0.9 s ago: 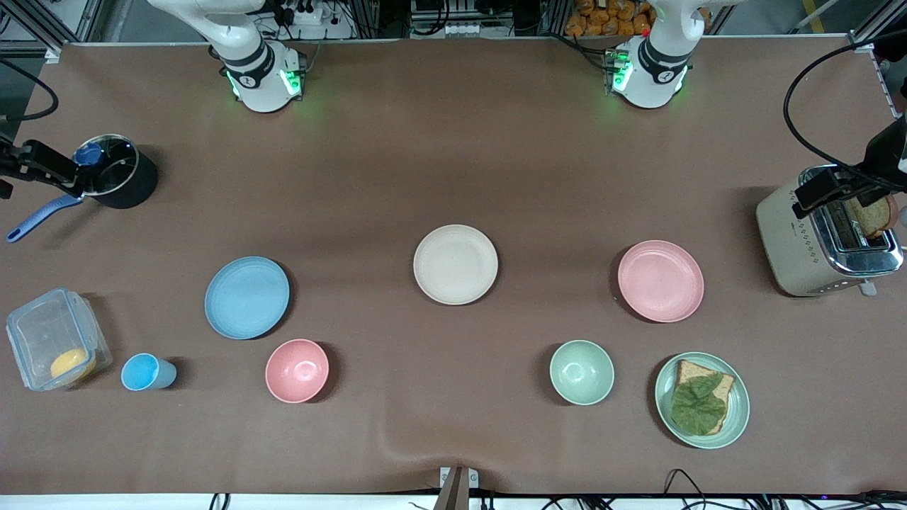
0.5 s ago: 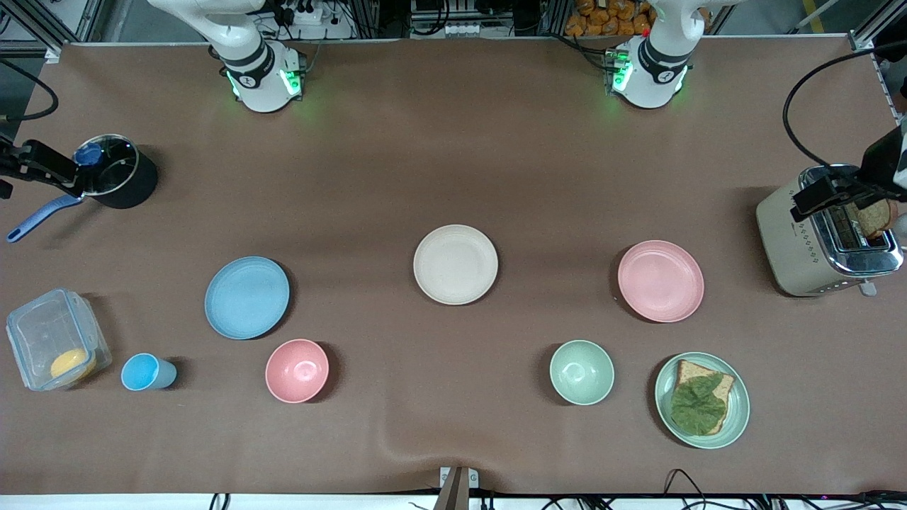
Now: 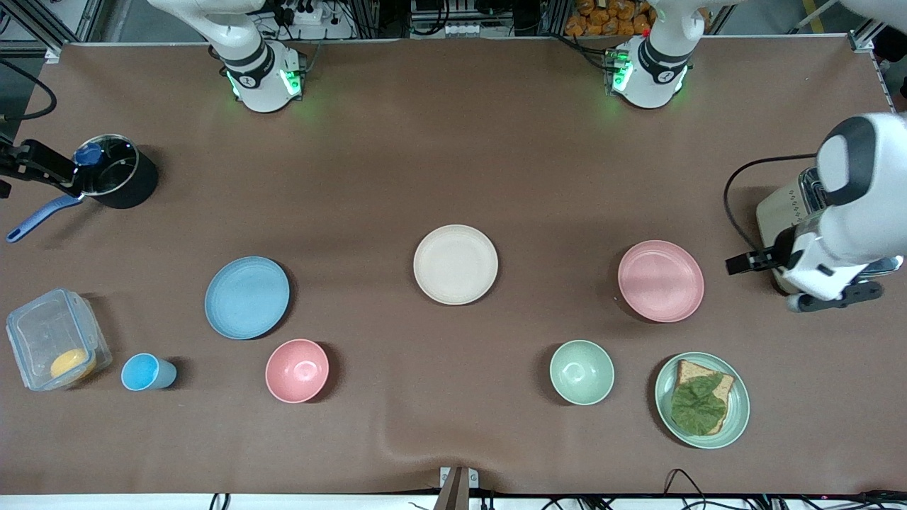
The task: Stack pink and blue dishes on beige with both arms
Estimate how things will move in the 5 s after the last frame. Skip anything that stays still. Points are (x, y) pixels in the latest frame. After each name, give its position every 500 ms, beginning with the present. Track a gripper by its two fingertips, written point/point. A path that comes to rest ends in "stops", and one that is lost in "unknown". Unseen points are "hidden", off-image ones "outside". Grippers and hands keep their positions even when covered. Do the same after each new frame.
pink plate: (660, 281) (660, 281) (660, 281) (660, 281) (660, 281) (654, 289) (616, 281) (544, 258) (492, 248) (471, 248) (461, 254)
blue plate: (247, 297) (247, 297) (247, 297) (247, 297) (247, 297) (247, 297) (247, 297) (247, 297) (255, 297) (256, 287) (260, 277)
robot's left gripper: (734, 269)/(779, 259) (706, 268)/(745, 259) (692, 279)/(727, 270) (686, 282)/(716, 274) (689, 280)/(708, 275) (695, 282)/(697, 281) (663, 272)/(665, 272) (580, 245)/(582, 244) (530, 234)/(532, 234) (507, 236)/(509, 236) (498, 243)/(499, 243)
robot's right gripper: (13, 193)/(78, 192) (58, 201)/(121, 195) (127, 236)/(182, 227) (164, 263)/(210, 256) (181, 279)/(222, 276) (183, 286)/(220, 287) (198, 287)/(231, 289) (204, 288)/(234, 290) (220, 289)/(226, 289) (219, 285)/(220, 285) (210, 277)/(211, 277)

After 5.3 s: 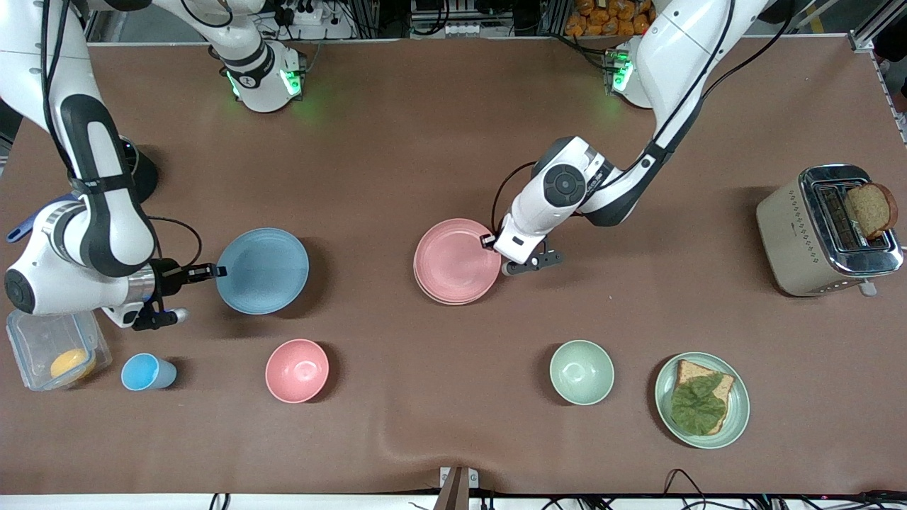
blue plate: (262, 271) (292, 270) (319, 272) (378, 275) (425, 275) (441, 271) (451, 265) stops
robot's left gripper: (496, 249)/(497, 248) (490, 255)/(499, 253) (496, 279)/(528, 267) (613, 301)/(648, 279) (728, 268)/(775, 244) (781, 243)/(835, 222) (807, 224)/(861, 206) (800, 221)/(856, 203) (796, 221)/(852, 204) stops
robot's right gripper: (223, 271)/(225, 271) (254, 268)/(256, 268) (276, 270)/(277, 270) (338, 269)/(339, 269) (388, 267)/(390, 267) (404, 257)/(406, 257) (415, 252)/(418, 253) (394, 257)/(420, 259) (278, 281)/(318, 278) (154, 257)/(201, 246) (107, 201)/(161, 196)

